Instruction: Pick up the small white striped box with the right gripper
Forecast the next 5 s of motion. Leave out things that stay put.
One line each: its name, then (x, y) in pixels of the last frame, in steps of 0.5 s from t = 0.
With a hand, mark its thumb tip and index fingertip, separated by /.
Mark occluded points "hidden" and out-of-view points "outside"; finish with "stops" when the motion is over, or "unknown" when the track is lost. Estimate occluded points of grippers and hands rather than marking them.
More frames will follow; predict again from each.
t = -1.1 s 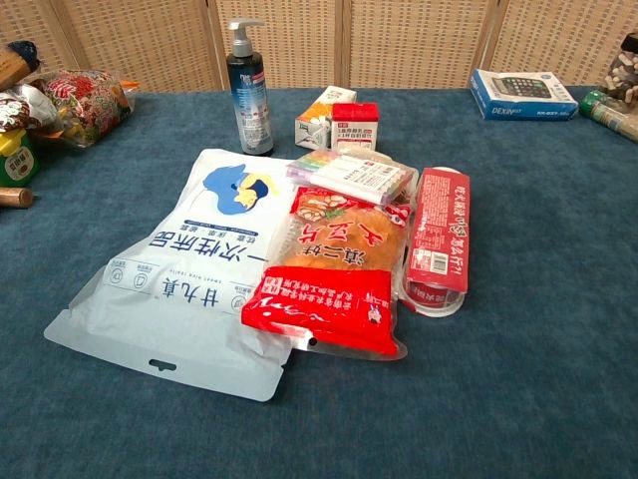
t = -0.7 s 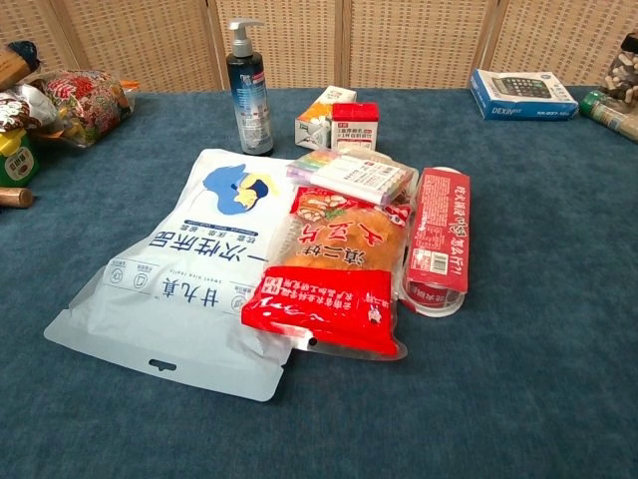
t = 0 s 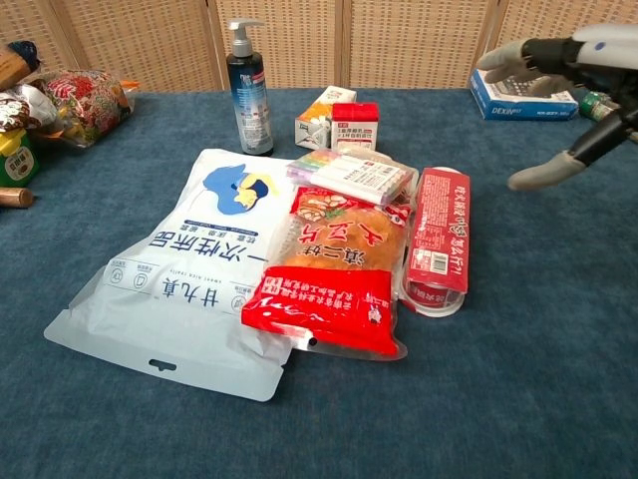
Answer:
small white box with colorful stripes: (350, 177) (350, 177) (349, 177) (345, 176) (342, 175) (342, 175) (342, 175) (349, 171) (349, 144) (340, 72) (325, 11)
right five-fingered robot hand: (511, 183)/(478, 64) (424, 191)/(405, 106) (378, 187)/(377, 121) (361, 183)/(371, 125) (352, 179)/(363, 118) (341, 195)/(358, 132) (336, 202)/(354, 140) (342, 199)/(361, 141) (345, 173)/(363, 115) (339, 106)/(356, 51) (325, 49)/(345, 0)

